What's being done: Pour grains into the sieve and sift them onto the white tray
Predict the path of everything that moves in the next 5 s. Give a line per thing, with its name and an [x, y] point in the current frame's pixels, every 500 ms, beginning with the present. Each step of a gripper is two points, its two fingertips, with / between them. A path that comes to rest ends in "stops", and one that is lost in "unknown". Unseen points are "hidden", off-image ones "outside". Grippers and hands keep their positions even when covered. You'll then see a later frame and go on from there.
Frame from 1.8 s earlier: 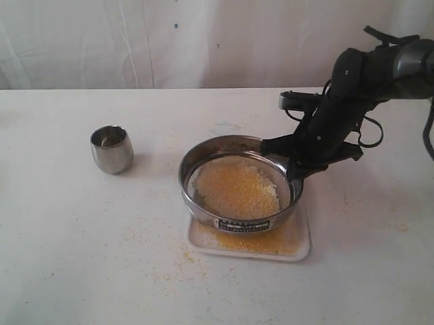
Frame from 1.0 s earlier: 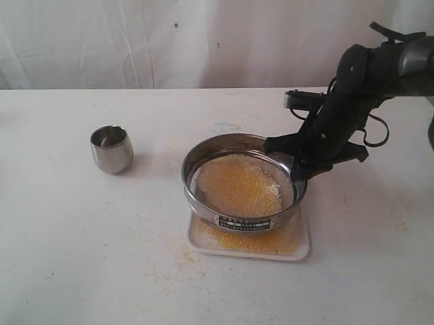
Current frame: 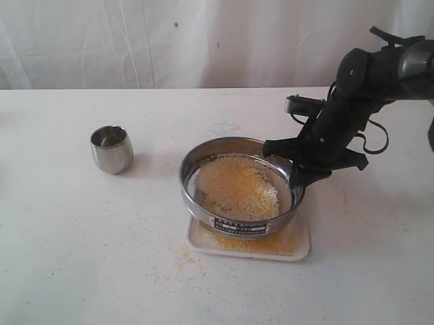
round metal sieve: [242, 188] [245, 195] [245, 202] [251, 186] [253, 182] [253, 190] [252, 184] [251, 162] [248, 158] [244, 158] [243, 136]
robot's right gripper: [293, 188]/[295, 188] [298, 186]/[301, 186] [294, 189]/[297, 189] [299, 185]/[302, 185] [302, 168]/[304, 168] [305, 179]/[308, 179] [301, 160]/[304, 160] [304, 170]/[306, 170] [300, 153]/[303, 153] [300, 174]/[303, 175] [292, 146]/[295, 147]

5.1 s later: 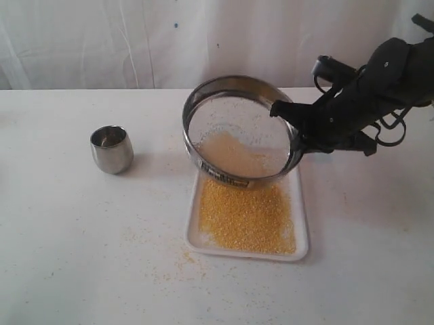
round metal sieve: [243, 132] [241, 151] [241, 159] [243, 169] [250, 168] [248, 175] [247, 167] [245, 168] [244, 175] [245, 173] [245, 169]
robot's right gripper: [294, 147]/[296, 148] [293, 169]/[295, 170] [294, 159]/[297, 159] [297, 171]/[300, 172] [304, 173]/[307, 174] [304, 178]/[307, 179] [299, 173]/[302, 173] [299, 183]/[301, 184] [300, 198]/[302, 199] [297, 180]/[300, 180] [296, 181]/[298, 182]

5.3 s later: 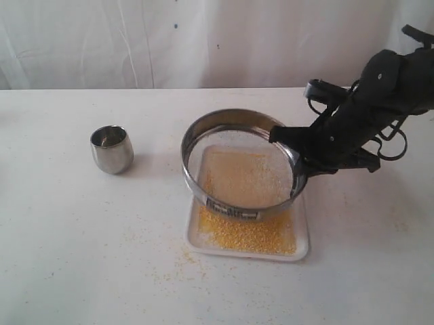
round metal sieve: [244, 165] [261, 129] [263, 118] [255, 124] [242, 152] [235, 172] [237, 179] [241, 184] stops
robot's right gripper: [298, 171]/[301, 172] [313, 106]/[316, 106] [321, 116]/[323, 117] [298, 144]/[300, 144] [297, 143]/[299, 143] [281, 170]/[284, 171] [294, 172]/[297, 172] [281, 181]/[317, 181] [332, 109]/[335, 109] [415, 65]/[415, 65] outside

